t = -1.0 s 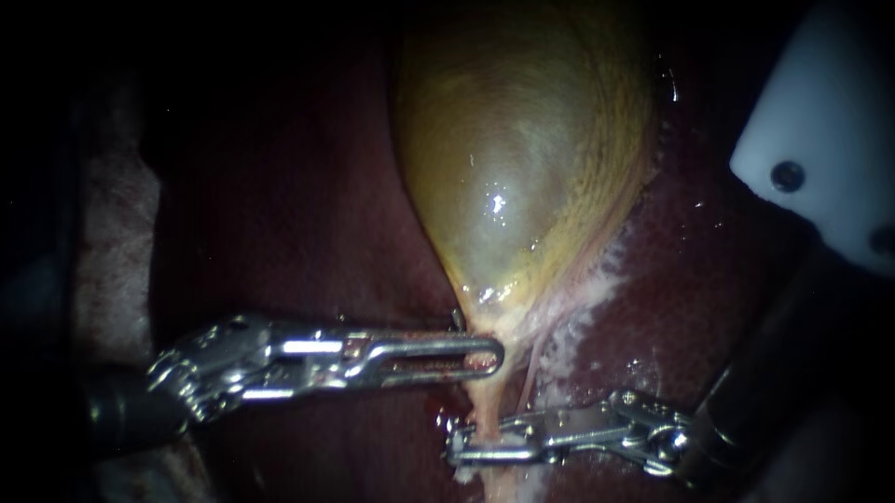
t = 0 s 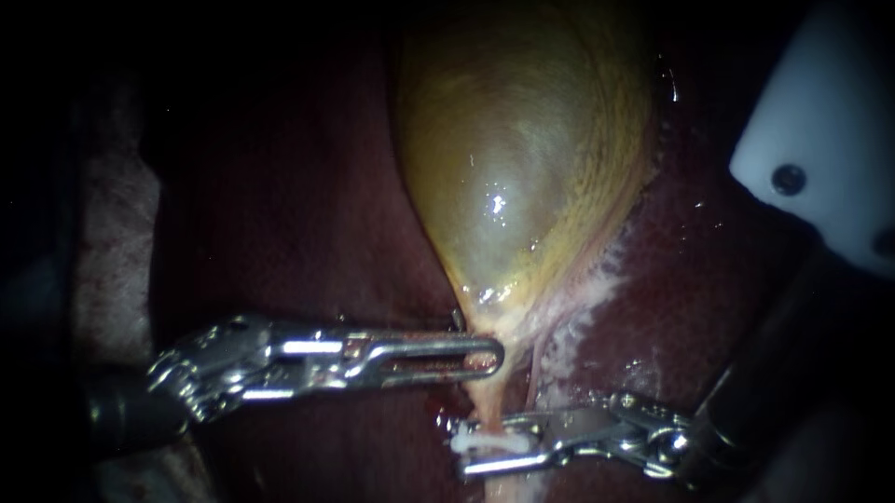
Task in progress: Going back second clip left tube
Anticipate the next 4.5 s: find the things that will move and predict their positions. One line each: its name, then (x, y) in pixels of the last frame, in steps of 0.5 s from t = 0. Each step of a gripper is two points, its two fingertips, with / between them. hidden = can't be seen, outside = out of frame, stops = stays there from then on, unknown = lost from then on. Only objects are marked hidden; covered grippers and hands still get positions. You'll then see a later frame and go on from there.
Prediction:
right gripper: (457, 425)/(461, 471) (459, 423)/(470, 482) (475, 419)/(482, 481) (472, 419)/(481, 480) (452, 421)/(464, 481) (474, 413)/(484, 476) (524, 393)/(534, 462) (564, 371)/(574, 443) (590, 346)/(598, 419) (601, 334)/(608, 409)

